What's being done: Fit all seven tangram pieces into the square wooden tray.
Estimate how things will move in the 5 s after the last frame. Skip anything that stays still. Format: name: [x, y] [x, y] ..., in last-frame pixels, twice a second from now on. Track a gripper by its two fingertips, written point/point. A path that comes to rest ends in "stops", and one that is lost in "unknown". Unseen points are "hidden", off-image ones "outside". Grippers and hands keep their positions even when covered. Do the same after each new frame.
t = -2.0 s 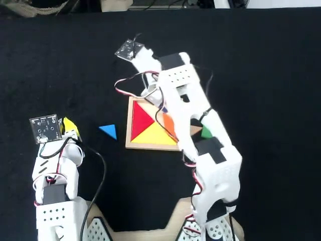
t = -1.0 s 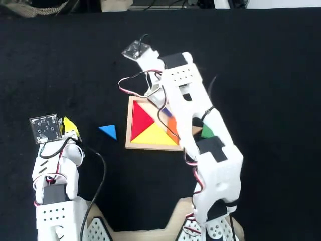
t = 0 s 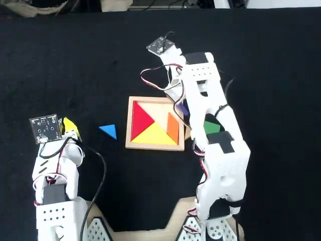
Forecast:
right gripper: [178, 105]/[189, 101] [180, 106]/[191, 102] [181, 104]/[194, 101] [177, 111]/[190, 107] [187, 122]/[197, 111] [182, 121]/[192, 108] [178, 119]/[189, 107] [176, 118]/[187, 107] [174, 117]/[185, 106] [175, 114]/[184, 104] [175, 114]/[184, 103]

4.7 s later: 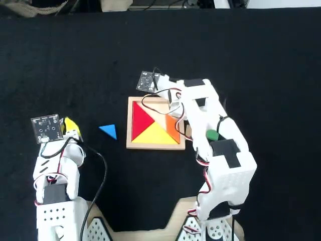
purple triangle: hidden hidden [173, 107] [171, 107] [169, 107] [168, 107] [168, 107] [165, 107] [166, 108] [168, 109] hidden
right gripper: [175, 113]/[184, 103] [175, 114]/[184, 103] [175, 114]/[184, 103] [175, 111]/[184, 102] [175, 107]/[185, 102] [178, 104]/[188, 100] [183, 102]/[192, 99] [176, 104]/[185, 101] [159, 103]/[168, 100] [169, 104]/[178, 101] [170, 106]/[178, 103]

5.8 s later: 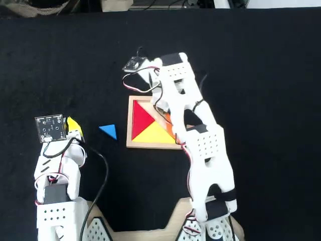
left gripper: [65, 118]/[69, 117] [68, 117]/[74, 116] [70, 116]/[78, 114] [85, 122]/[94, 121] [144, 138]/[152, 142] [180, 140]/[187, 145] [191, 134]/[201, 138] [191, 131]/[204, 137] [186, 129]/[203, 137] [183, 129]/[200, 137] [181, 129]/[198, 137]
right gripper: [164, 110]/[172, 107] [179, 109]/[189, 106] [195, 108]/[205, 104] [203, 121]/[214, 118] [216, 125]/[228, 125] [243, 123]/[253, 127] stops

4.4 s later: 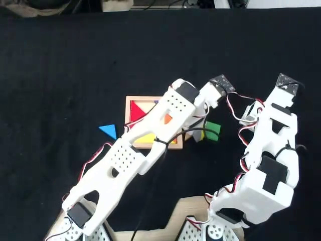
small tan triangle: [191, 132] [191, 132] [191, 133] [193, 135] [194, 136] [194, 136] [194, 136] [194, 136] [195, 131] [169, 105] [155, 117]
left gripper: [184, 129]/[201, 137] [181, 129]/[198, 137] [182, 130]/[201, 139] [189, 133]/[204, 139] [189, 134]/[206, 141] [189, 136]/[209, 139] [190, 136]/[207, 135] [190, 136]/[201, 134] [191, 131]/[201, 128] [165, 105]/[175, 102] [151, 116]/[161, 114]

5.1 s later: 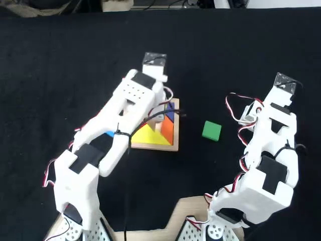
purple triangle: [167, 108] [167, 108] [169, 109] [174, 110] stops
small tan triangle: [153, 122] [156, 120] [160, 122] [164, 122] [165, 122] stops
square wooden tray: [151, 123] [151, 123] [153, 123] [157, 124] stops
large red triangle: [135, 120] [135, 120] [137, 120] [142, 121] stops
large yellow triangle: [148, 136] [148, 136] [150, 136] [155, 137] stops
orange parallelogram: [168, 129] [168, 129] [169, 130] [174, 131] stops
left gripper: [149, 120]/[160, 118] [151, 119]/[161, 116] [155, 121]/[165, 118] [159, 121]/[170, 117] [159, 117]/[171, 113] [153, 108]/[164, 105] [155, 121]/[165, 118] [138, 122]/[147, 119] [120, 124]/[129, 120] [103, 125]/[113, 121] [93, 122]/[102, 119]
right gripper: [243, 123]/[253, 127] [243, 123]/[253, 127] [243, 123]/[253, 127] [243, 123]/[253, 127] [243, 123]/[253, 127] [243, 123]/[253, 127] [243, 123]/[253, 127] [243, 123]/[253, 127] [243, 123]/[253, 127] [237, 123]/[249, 127] [209, 122]/[228, 124]

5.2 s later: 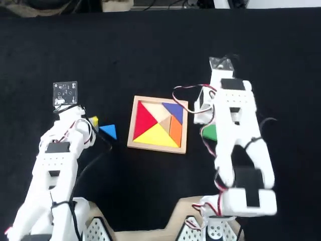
green square: [212, 131] [212, 131] [213, 130] [212, 129] [199, 119] [175, 118] [160, 118] [158, 113] stops
right gripper: [197, 122]/[219, 124] [199, 126]/[220, 130] [202, 125]/[222, 130] [204, 125]/[221, 130] [191, 117]/[207, 118] [167, 119]/[183, 113] [153, 119]/[168, 113] [150, 114]/[165, 108] stops

